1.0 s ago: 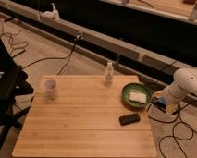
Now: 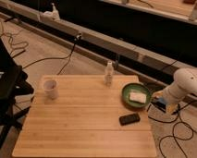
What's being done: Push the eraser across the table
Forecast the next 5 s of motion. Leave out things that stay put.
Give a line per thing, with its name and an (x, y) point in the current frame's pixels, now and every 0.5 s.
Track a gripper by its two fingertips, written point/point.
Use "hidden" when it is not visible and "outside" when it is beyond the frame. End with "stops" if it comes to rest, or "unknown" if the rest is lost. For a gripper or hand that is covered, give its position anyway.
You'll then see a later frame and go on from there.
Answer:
black eraser: (130, 119) (130, 119) (130, 119) (130, 119) (130, 119) (130, 119) (130, 119) (130, 119) (127, 120) (117, 121) (109, 120)
robot's right gripper: (157, 99)/(171, 117) (157, 99)/(171, 117) (160, 103)/(167, 113) (161, 107)/(162, 108) (156, 114)/(157, 115) (152, 118)/(153, 119) (150, 118)/(151, 119) (146, 119)/(147, 120) (141, 119)/(142, 120) (132, 122)/(133, 123) (123, 128)/(124, 129)

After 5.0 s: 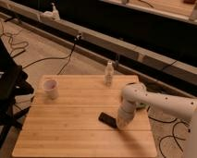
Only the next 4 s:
black eraser: (109, 120) (103, 117) (98, 113) (97, 112) (97, 112) (97, 112) (97, 112) (95, 110) (88, 107)
robot's right gripper: (123, 128)/(124, 129) (114, 128)/(115, 129) (109, 121)/(110, 122) (103, 115)/(104, 116) (102, 115)/(103, 116) (103, 116)/(104, 117) (110, 121)/(111, 122) (107, 119)/(108, 120) (100, 113)/(101, 114)

